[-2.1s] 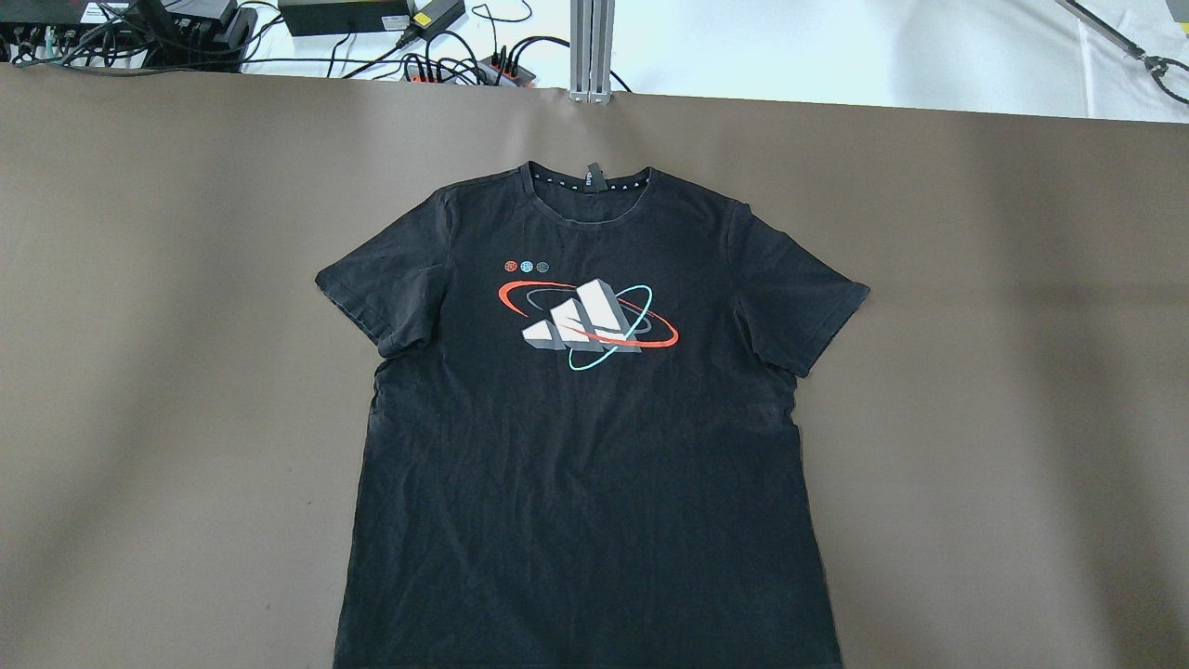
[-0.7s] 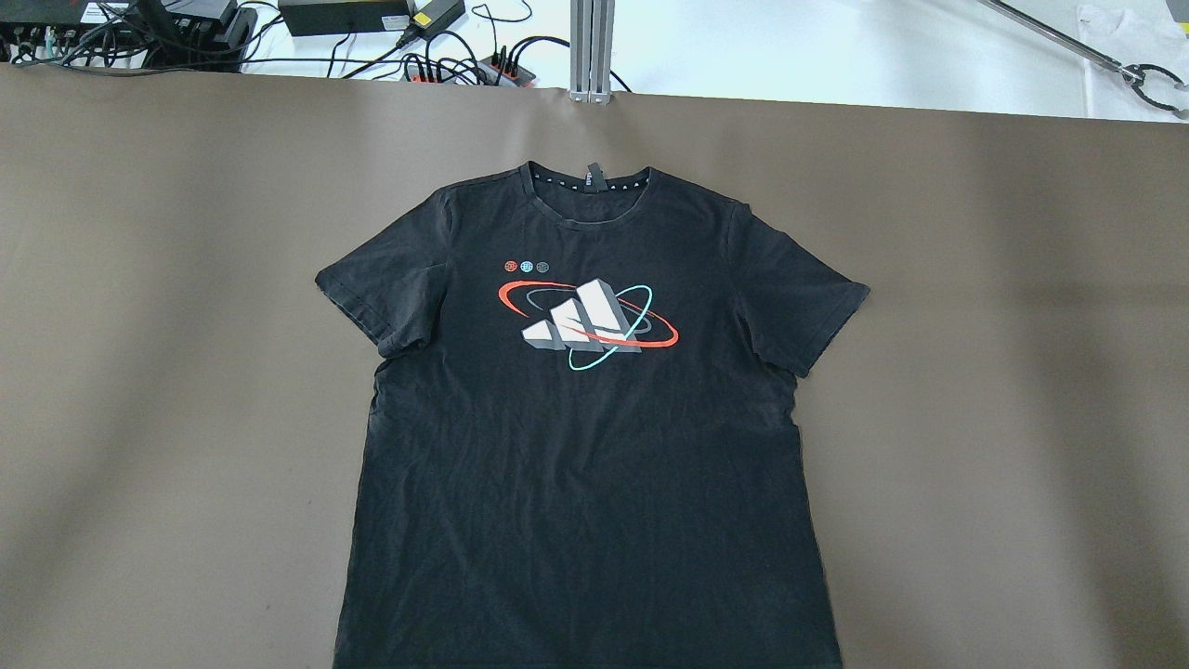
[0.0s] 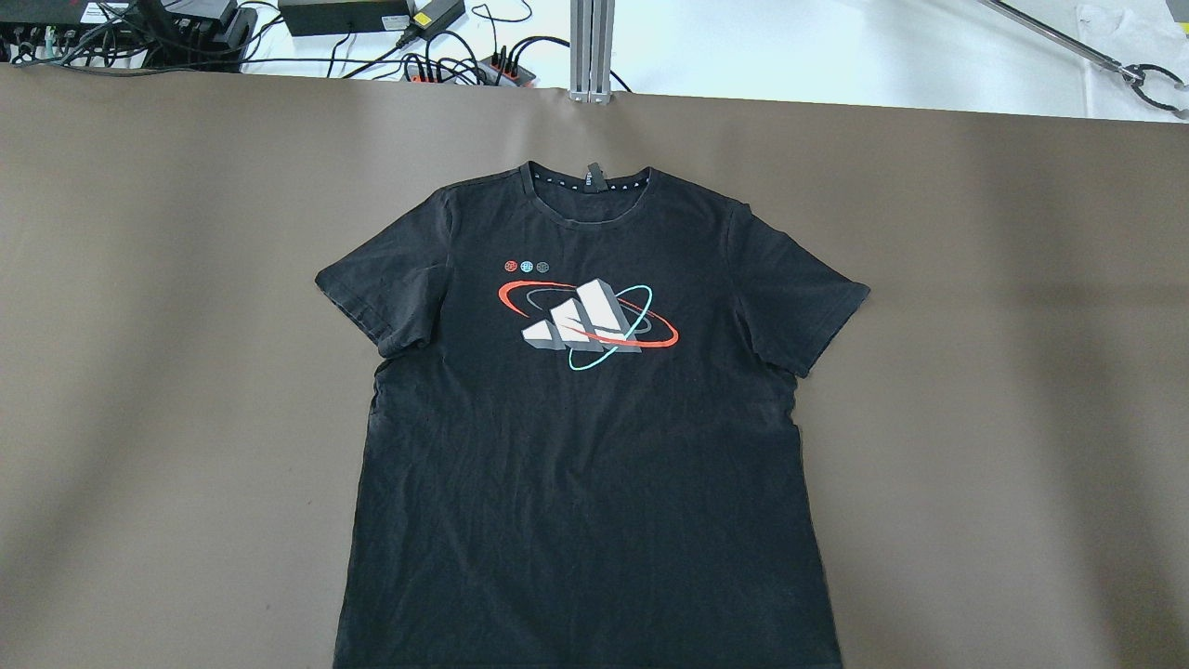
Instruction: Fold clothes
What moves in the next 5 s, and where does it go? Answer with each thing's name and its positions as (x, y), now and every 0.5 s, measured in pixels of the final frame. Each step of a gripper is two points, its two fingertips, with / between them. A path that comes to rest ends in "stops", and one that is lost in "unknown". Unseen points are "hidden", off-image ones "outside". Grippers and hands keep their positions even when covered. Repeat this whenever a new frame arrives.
robot's right gripper: outside (1065, 217)/(1143, 206) (907, 247)/(963, 249) (861, 257)/(909, 261) (850, 280)/(893, 283) (854, 286)/(882, 288) (855, 280)/(855, 280) (810, 263)/(810, 263) (742, 271)/(742, 271) (703, 264)/(703, 264) (690, 255)/(692, 255)

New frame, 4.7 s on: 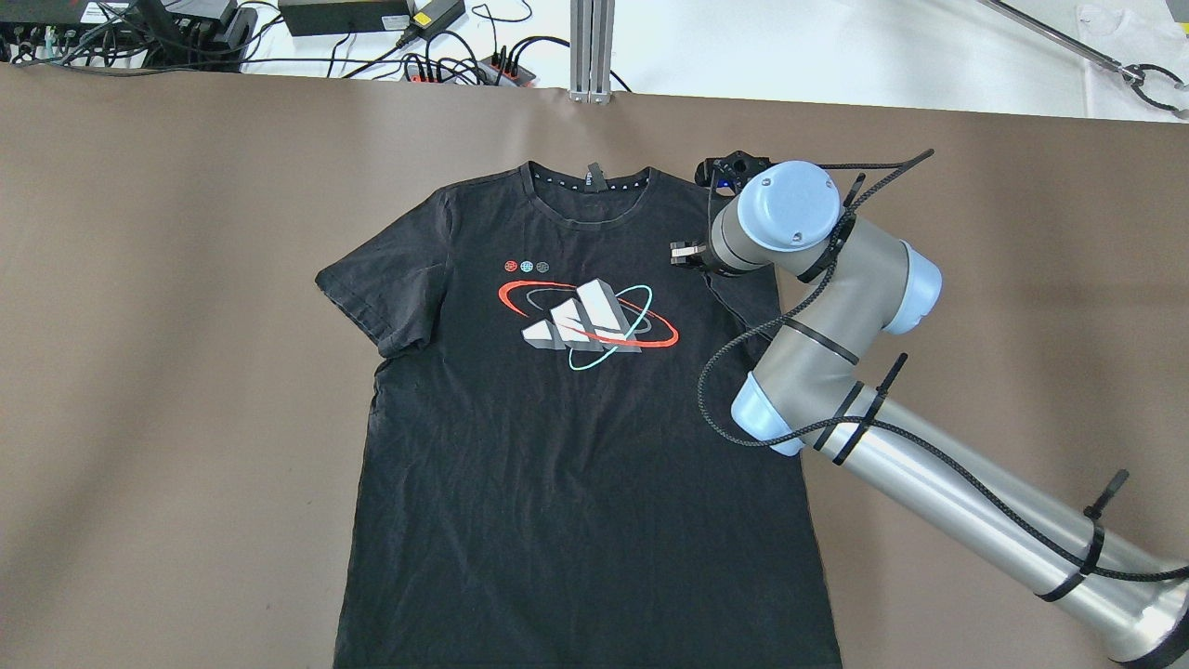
robot's left gripper: outside outside (28, 74)/(115, 102) (208, 159)/(264, 166) (272, 206)/(313, 209) (295, 255)/(333, 254) (295, 270)/(325, 268) (306, 277)/(328, 276) (320, 277)/(322, 277) (354, 262)/(355, 262) (458, 253)/(460, 252)
robot's right gripper: (693, 259)/(693, 259) (689, 254)/(699, 253) (681, 250)/(741, 247) (725, 226)/(786, 221) (735, 222)/(796, 218) (747, 215)/(808, 212) stops

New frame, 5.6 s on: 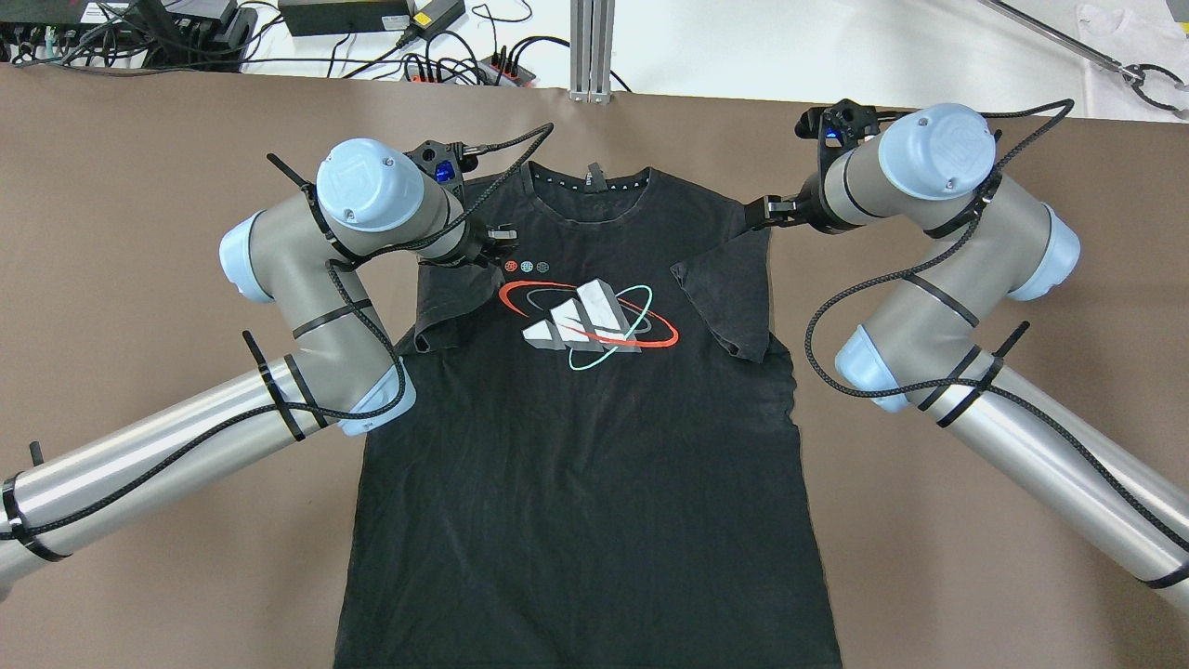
robot's left gripper: (489, 259)/(491, 259) (427, 283)/(480, 275) (423, 324)/(487, 318) (384, 352)/(450, 345) (350, 391)/(418, 388) (351, 396)/(418, 393) (352, 397)/(419, 394) (351, 396)/(419, 393) (349, 397)/(417, 394) (347, 399)/(415, 396) (327, 482)/(396, 470)
robot's right gripper: (754, 221)/(815, 217) (746, 236)/(808, 236) (763, 271)/(826, 272) (785, 339)/(854, 345) (830, 474)/(905, 479) (822, 571)/(893, 582) (811, 635)/(874, 645) (816, 667)/outside outside outside (844, 667)/(845, 667)

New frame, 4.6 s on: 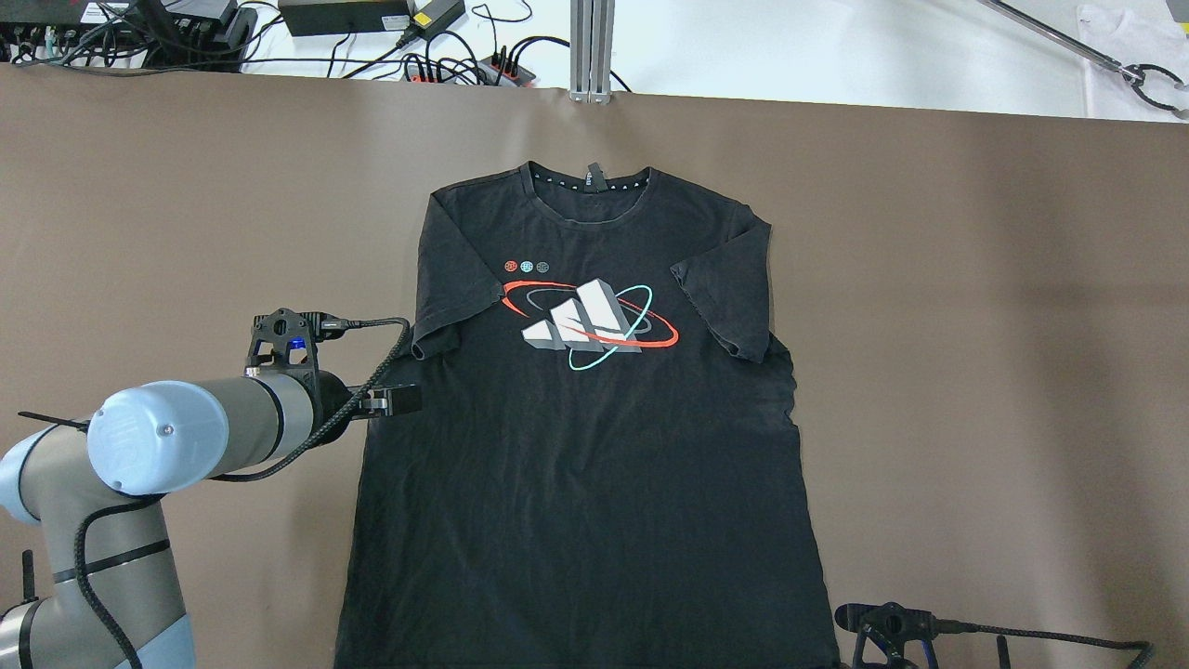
black t-shirt: (587, 431) (587, 431) (587, 431) (587, 431) (587, 431) (587, 431) (587, 431) (587, 431) (591, 396) (597, 361) (602, 330)
robot's left gripper: (348, 403)/(416, 399) (322, 504)/(391, 491) (324, 605)/(392, 593) (329, 660)/(376, 649) outside outside outside (357, 635)/(359, 634) (387, 496)/(389, 495) (379, 366)/(381, 365) (373, 263)/(375, 262)
robot's right gripper: outside (844, 667)/(845, 667) (845, 667)/(845, 667) (844, 667)/(845, 667) (842, 667)/(843, 667) (840, 667)/(840, 667) (839, 667)/(839, 667) (837, 632)/(837, 632) (830, 497)/(830, 497) (865, 362)/(865, 362) (870, 276)/(870, 276)

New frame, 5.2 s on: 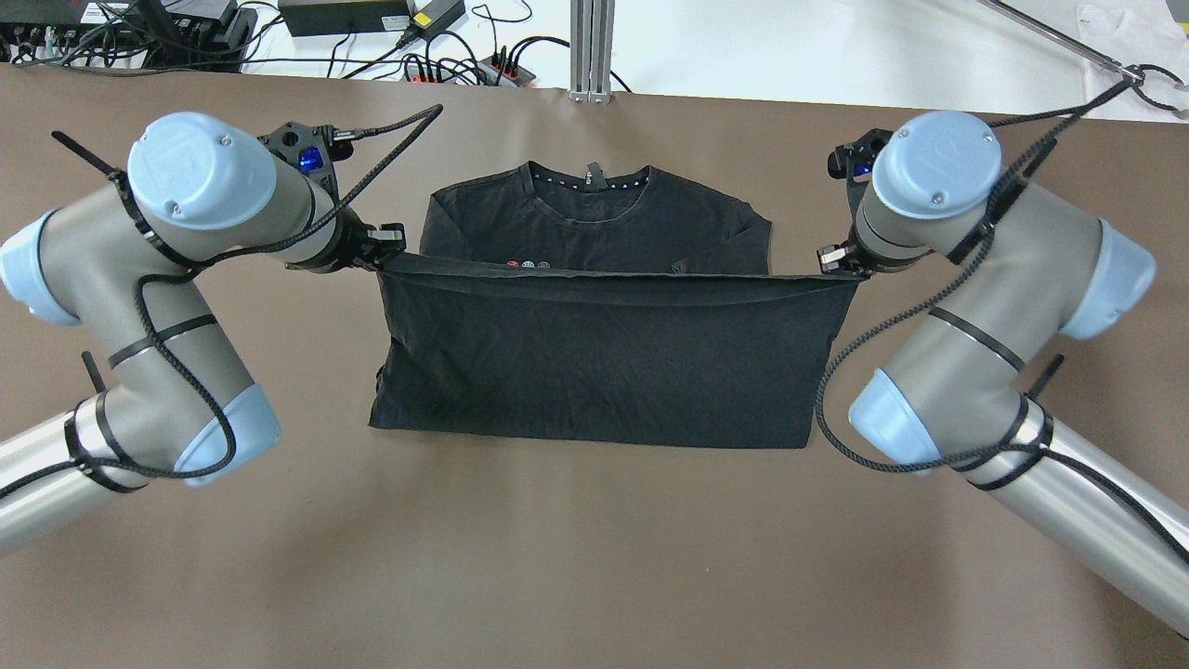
black t-shirt: (604, 320) (596, 307) (596, 300) (596, 295) (596, 295) (596, 295) (596, 295) (600, 297) (605, 302) (614, 331) (629, 377)
robot's left gripper: (372, 243)/(374, 243) (392, 216)/(394, 216) (393, 208)/(396, 208) (365, 200)/(404, 194) (352, 197)/(414, 188) stops
robot's right gripper: (856, 252)/(857, 251) (826, 226)/(826, 226) (819, 224)/(820, 223) (799, 220)/(820, 216) (778, 277)/(841, 275) (769, 382)/(830, 385) (774, 407)/(832, 412) (781, 410)/(816, 414) (801, 410)/(802, 410) (790, 456)/(791, 456) (747, 593)/(748, 594)

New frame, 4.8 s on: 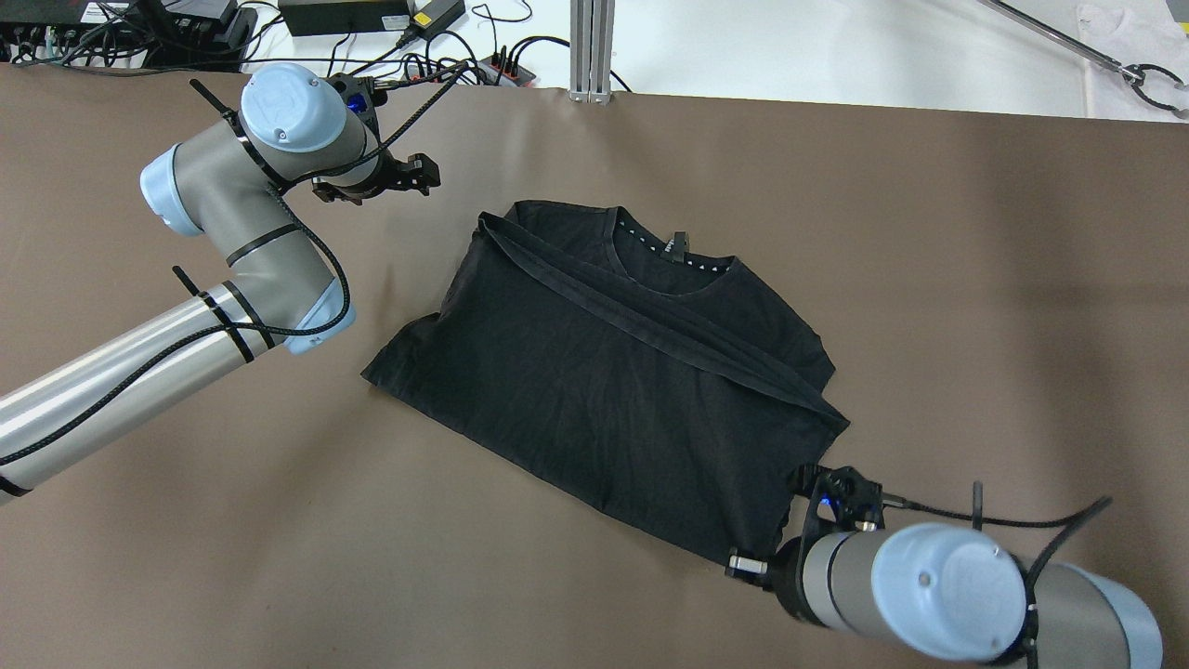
black t-shirt: (630, 372) (628, 386) (631, 415) (632, 418) (632, 418) (632, 418) (632, 418) (632, 418) (607, 401) (580, 376) (568, 361)
robot's left gripper: (356, 197)/(419, 188) (362, 195)/(425, 186) (364, 205)/(428, 196) (327, 302)/(391, 289) (343, 363)/(403, 349) (357, 368)/(394, 359) (371, 366)/(378, 365) (377, 363)/(379, 362) (367, 285)/(369, 285) (393, 194)/(395, 194) (445, 153)/(447, 153)
robot's right gripper: (767, 546)/(769, 546) (728, 639)/(729, 639) (712, 633)/(733, 639) (702, 541)/(775, 553) (733, 434)/(804, 441) (741, 419)/(813, 425) (739, 421)/(810, 427) (728, 436)/(798, 442) (713, 439)/(782, 449) (724, 420)/(794, 424) (729, 408)/(799, 412)

